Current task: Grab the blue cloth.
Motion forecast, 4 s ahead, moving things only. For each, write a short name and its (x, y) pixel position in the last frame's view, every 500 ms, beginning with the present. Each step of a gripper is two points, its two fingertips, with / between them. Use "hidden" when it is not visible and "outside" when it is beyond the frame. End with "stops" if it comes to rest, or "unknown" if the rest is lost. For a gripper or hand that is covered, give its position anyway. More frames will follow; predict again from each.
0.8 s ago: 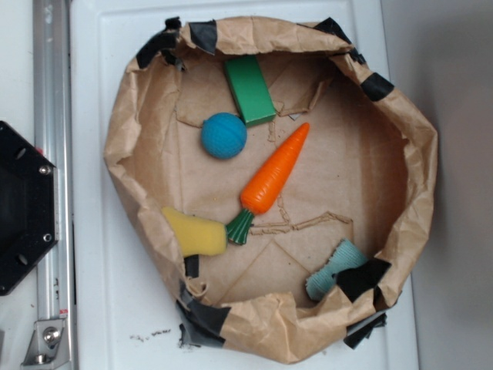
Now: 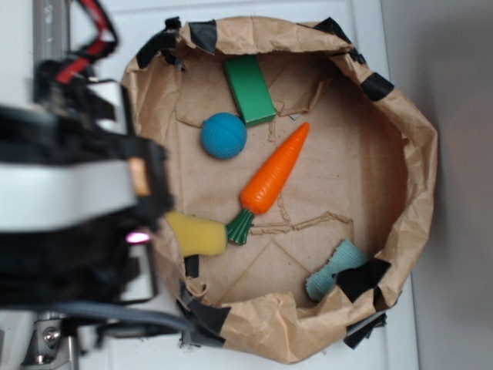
light blue cloth: (340, 273) (340, 273) (340, 273) (340, 273) (340, 273) hidden hidden hidden (340, 247)
black robot gripper: (114, 100)/(139, 277) (238, 124)/(215, 271) (318, 151)/(267, 272) (334, 181)/(284, 285) (350, 212)/(300, 297) (350, 235)/(314, 296) (350, 258)/(328, 295) (347, 270)/(336, 288) (329, 238)/(322, 254)

